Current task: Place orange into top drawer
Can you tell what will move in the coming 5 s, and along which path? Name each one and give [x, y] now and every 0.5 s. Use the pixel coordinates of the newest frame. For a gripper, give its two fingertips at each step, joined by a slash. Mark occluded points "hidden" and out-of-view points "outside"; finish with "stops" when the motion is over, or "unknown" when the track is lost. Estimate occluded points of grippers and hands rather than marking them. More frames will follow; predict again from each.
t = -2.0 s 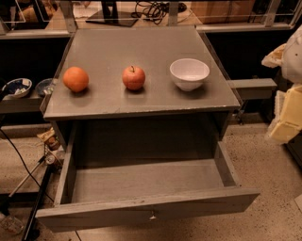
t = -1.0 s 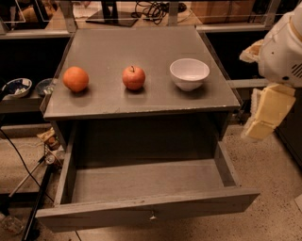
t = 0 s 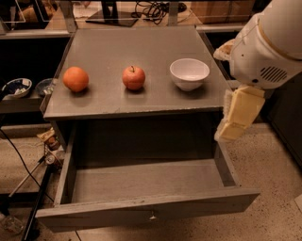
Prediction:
robot gripper with yellow fingers: [222, 140]/[215, 56] [193, 129]/[185, 50] [173, 121]/[166, 46] [157, 113]/[153, 42] [141, 106]/[140, 38] [134, 103]/[133, 36] [127, 101]/[126, 35] [108, 91]/[109, 31] [105, 88]/[109, 29] [91, 83]/[98, 26] [87, 82]/[96, 26]

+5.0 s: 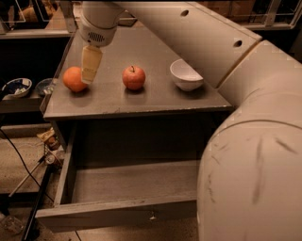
robot gripper with yellow fingers: [87, 82]/[96, 26] [79, 80]/[88, 27] [74, 80]/[84, 28] [70, 82]/[82, 30] [63, 85]/[75, 34] [61, 86]/[73, 35] [64, 88]/[75, 39] [66, 91]/[78, 41] [67, 93]/[80, 43] [66, 94]/[79, 47] [66, 95]/[78, 53]

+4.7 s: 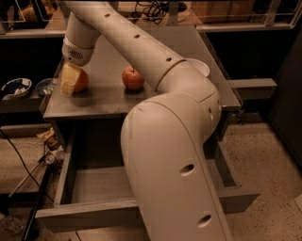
orange: [76, 80] [76, 80] [76, 81] [75, 81] [75, 81] [75, 81] [75, 77] [74, 76] [73, 82] [77, 86] [82, 89]
robot gripper with yellow fingers: [66, 95]/[79, 48] [67, 95]/[78, 55] [67, 95]/[78, 62] [68, 94]/[77, 68] [68, 93]/[77, 71] [67, 93]/[77, 71] [67, 90]/[76, 67] [66, 90]/[76, 66] [64, 97]/[74, 72] [67, 101]/[79, 75] [69, 105]/[84, 78]

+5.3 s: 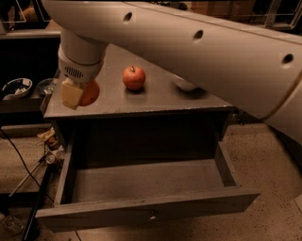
orange: [85, 92] [88, 96] [100, 102] [104, 112] [105, 120] [108, 136] [109, 141] [109, 152] [109, 162] [109, 167] [110, 172]
robot gripper with yellow fingers: [71, 108]/[88, 80] [74, 112]/[91, 84] [85, 119]/[104, 90] [88, 129]/[109, 100] [89, 136]/[110, 108] [91, 151]/[113, 124] [92, 156]/[114, 130] [92, 167]/[114, 142] [92, 175]/[114, 153] [93, 179]/[115, 158] [95, 184]/[115, 163]

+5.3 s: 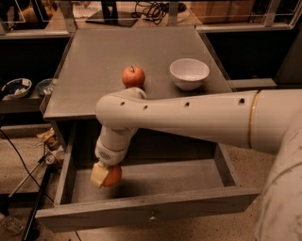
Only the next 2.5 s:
orange: [110, 175] [113, 180] [114, 184] stops
robot gripper with yellow fingers: [96, 186]/[116, 166] [99, 191]/[118, 171] [101, 195]/[120, 175] [101, 197]/[122, 176] [99, 198]/[126, 173] [97, 199]/[130, 170]

